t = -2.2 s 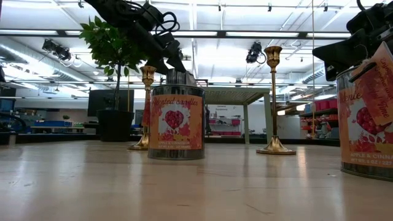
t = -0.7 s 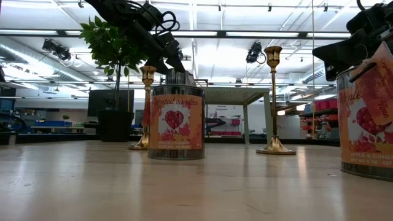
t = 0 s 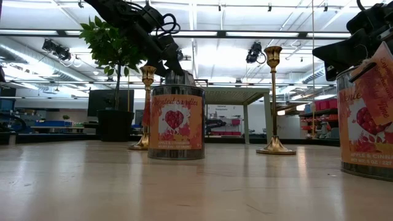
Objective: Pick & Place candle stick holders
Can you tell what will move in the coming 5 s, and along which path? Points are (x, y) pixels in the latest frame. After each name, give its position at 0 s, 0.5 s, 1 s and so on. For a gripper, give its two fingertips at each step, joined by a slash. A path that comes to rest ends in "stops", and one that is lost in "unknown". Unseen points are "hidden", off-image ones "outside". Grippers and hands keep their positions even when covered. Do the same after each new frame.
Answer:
robot's left gripper: (172, 77)/(184, 73) (172, 77)/(184, 72) (172, 76)/(184, 72) (173, 73)/(184, 69) (171, 72)/(182, 67) (165, 68)/(175, 64) (163, 59)/(171, 52) (154, 58)/(158, 50) (143, 66)/(145, 55) (138, 80)/(134, 68) (126, 85)/(111, 69)

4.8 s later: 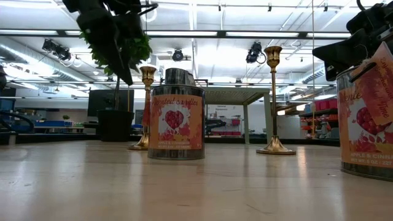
metal candle tin with orange label: (177, 122) (177, 122) (177, 122) (177, 122) (177, 122) (177, 122) (177, 122) (182, 122) (189, 123) (193, 123) (199, 123)
robot's left gripper: (133, 84)/(124, 71) (113, 81)/(84, 59) (114, 78)/(77, 50) (120, 98)/(88, 91) (135, 114)/(127, 110) (143, 118)/(144, 109) (158, 109)/(159, 98) (168, 102)/(165, 92) (181, 111)/(182, 103) (186, 110)/(189, 102) (186, 111)/(188, 102)

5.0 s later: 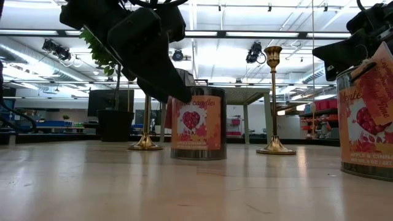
robot's left gripper: (186, 111)/(188, 102) (186, 110)/(189, 102) (187, 104)/(190, 93) (181, 97)/(181, 86) (194, 68)/(196, 50) (207, 51)/(212, 28) (209, 64)/(212, 43) (209, 82)/(209, 67) (210, 90)/(209, 78) (210, 92)/(209, 81) (207, 109)/(205, 103)

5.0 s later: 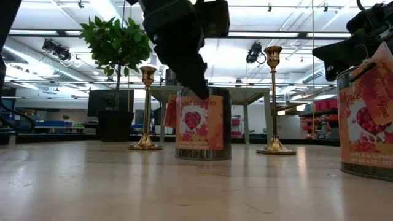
metal candle tin with orange label: (203, 123) (203, 123) (203, 123) (203, 123) (209, 109) (225, 70) (226, 49) (215, 45) (208, 35) (193, 47) (190, 53)
robot's left gripper: (207, 109)/(205, 103) (208, 109)/(206, 104) (208, 109)/(206, 104) (207, 109)/(205, 103) (212, 99)/(213, 89) (225, 65)/(231, 43) (226, 40)/(232, 11) (218, 44)/(220, 19) (208, 34)/(213, 13) (194, 43)/(200, 29) (189, 48)/(198, 38)

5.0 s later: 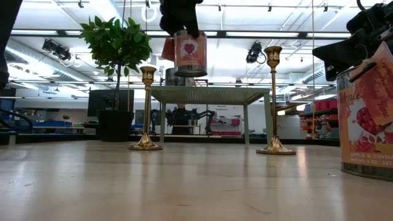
metal candle tin with orange label: (190, 53) (176, 53) (165, 61) (169, 64) (172, 68) (172, 72) stops
robot's left gripper: (189, 48)/(198, 38) (174, 48)/(185, 41) (161, 54)/(178, 51) (159, 60)/(176, 58) (165, 61)/(183, 57) (166, 67)/(184, 64) (166, 68)/(184, 66) (165, 69)/(183, 66) (165, 68)/(183, 67) (165, 68)/(183, 67) (166, 61)/(183, 58)

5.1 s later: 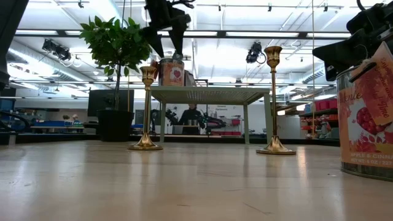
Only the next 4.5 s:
robot's left gripper: (164, 58)/(182, 55) (166, 51)/(180, 46) (172, 49)/(179, 45) (173, 48)/(177, 46) (174, 48)/(176, 46) (177, 46)/(177, 45) (170, 59)/(170, 58) (171, 64)/(171, 64) stops

